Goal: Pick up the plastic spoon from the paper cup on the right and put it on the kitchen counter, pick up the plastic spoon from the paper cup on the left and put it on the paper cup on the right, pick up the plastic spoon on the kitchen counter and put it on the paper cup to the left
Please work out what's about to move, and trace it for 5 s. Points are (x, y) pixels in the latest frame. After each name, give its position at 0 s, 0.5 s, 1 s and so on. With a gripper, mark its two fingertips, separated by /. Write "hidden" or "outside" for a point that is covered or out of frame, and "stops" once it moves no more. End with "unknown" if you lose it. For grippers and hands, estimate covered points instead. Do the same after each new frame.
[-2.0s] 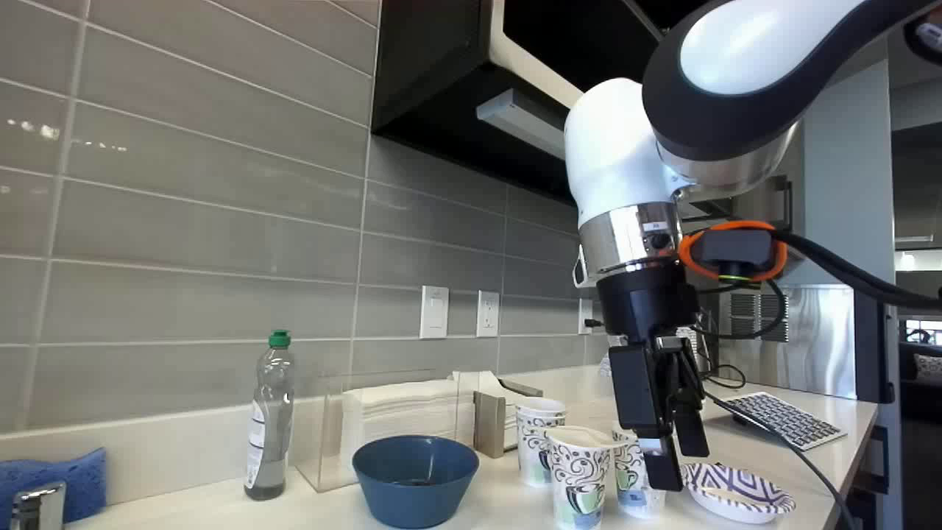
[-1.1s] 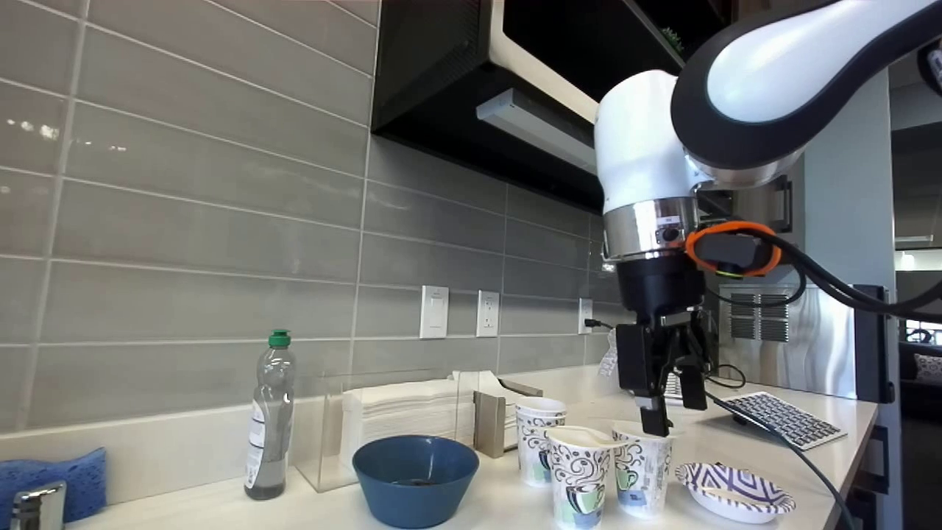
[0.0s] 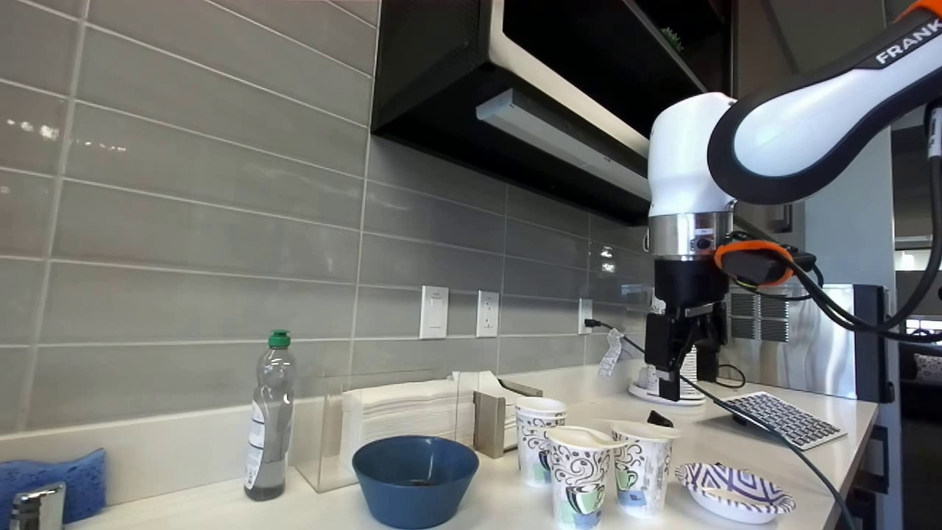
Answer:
white plastic spoon: (640, 430) (640, 430) (640, 430) (640, 430) (640, 430) (640, 430) (640, 430) (640, 430) (640, 430) (640, 427) (642, 405)
gripper: (705, 380)/(670, 397) (688, 385)/(671, 406) (673, 398)/(662, 420) (663, 404)/(652, 423) (655, 407)/(642, 423) (651, 412)/(639, 426) (648, 418)/(638, 429) (648, 419)/(640, 429) (647, 424)/(642, 429) (645, 424)/(642, 427) (645, 404)/(643, 407)

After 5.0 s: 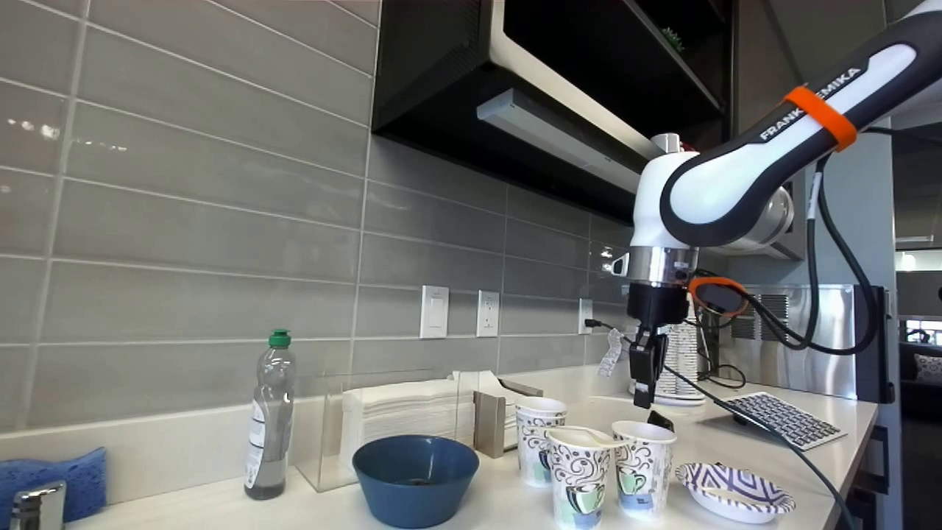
white plastic spoon: (642, 405) (656, 421) (670, 448) hidden hidden hidden hidden hidden hidden hidden hidden
gripper: (645, 404)/(643, 407) (660, 418)/(659, 422) (674, 443)/(675, 449) (665, 467)/(668, 473) outside outside outside outside (673, 475)/(692, 527) (668, 460)/(685, 509) (644, 404)/(652, 441)

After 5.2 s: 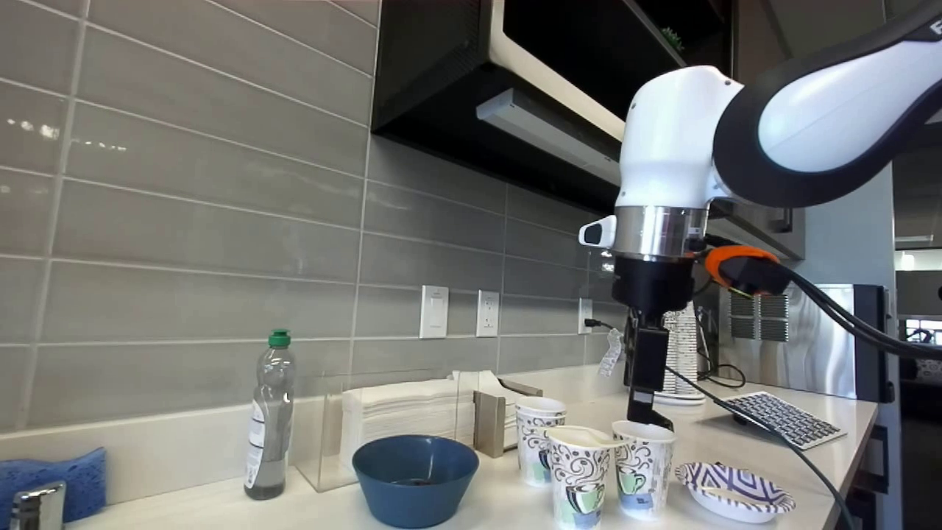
white plastic spoon: (583, 437) (583, 437) (583, 437) (583, 437) (583, 437) (582, 436) (581, 434) (584, 415) (620, 417) (656, 420) (655, 426)
gripper: (633, 386)/(637, 419) (610, 390)/(612, 419) (590, 399)/(592, 427) (581, 404)/(581, 432) (577, 414)/(576, 437) (575, 423)/(575, 436) (574, 430)/(574, 434) (577, 412)/(576, 416) (625, 399)/(624, 402) (653, 415)/(651, 418) (651, 420)/(649, 423)

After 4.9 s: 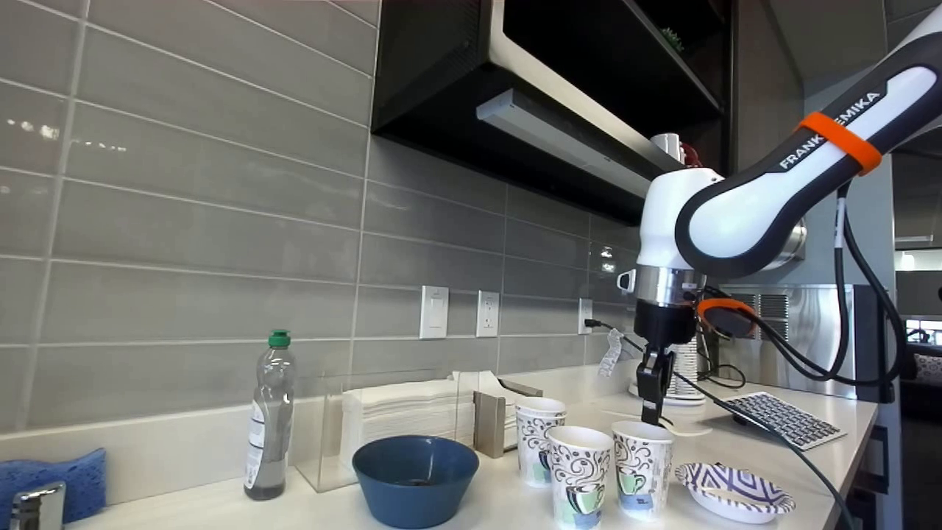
gripper: (652, 419)/(650, 422) (650, 421)/(649, 424) (651, 425)/(649, 428) (652, 418)/(645, 429) (645, 368)/(632, 390) (633, 364)/(634, 393) (656, 447)/(695, 494) (667, 522)/outside outside outside outside

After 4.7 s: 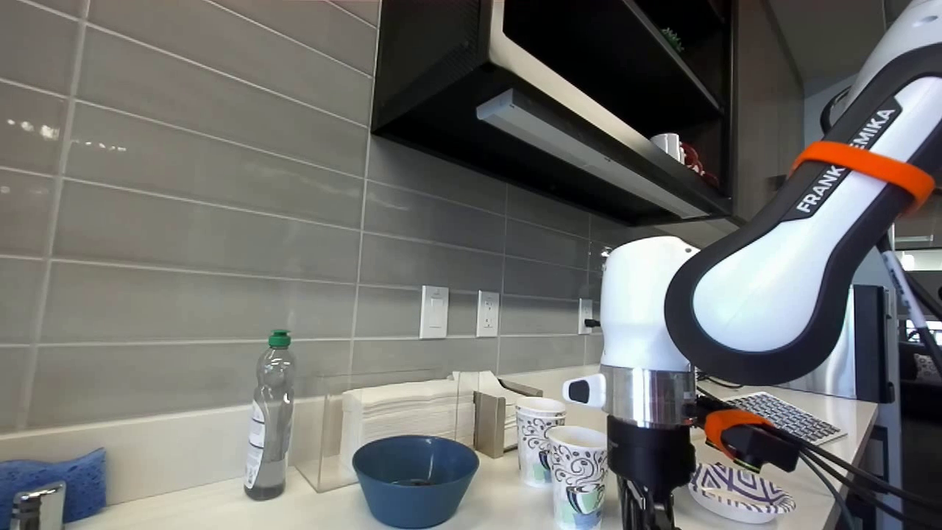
white plastic spoon: hidden hidden hidden (630, 425) (618, 425) (605, 424) (595, 425) (593, 430) (590, 434) stops
gripper: outside outside (638, 526)/outside (622, 428)/(626, 432) (613, 397)/(615, 400) (593, 410)/(593, 413) (586, 423)/(585, 426) (581, 430)/(579, 433) (580, 435)/(577, 437) (582, 434)/(579, 436) (584, 424)/(571, 434)

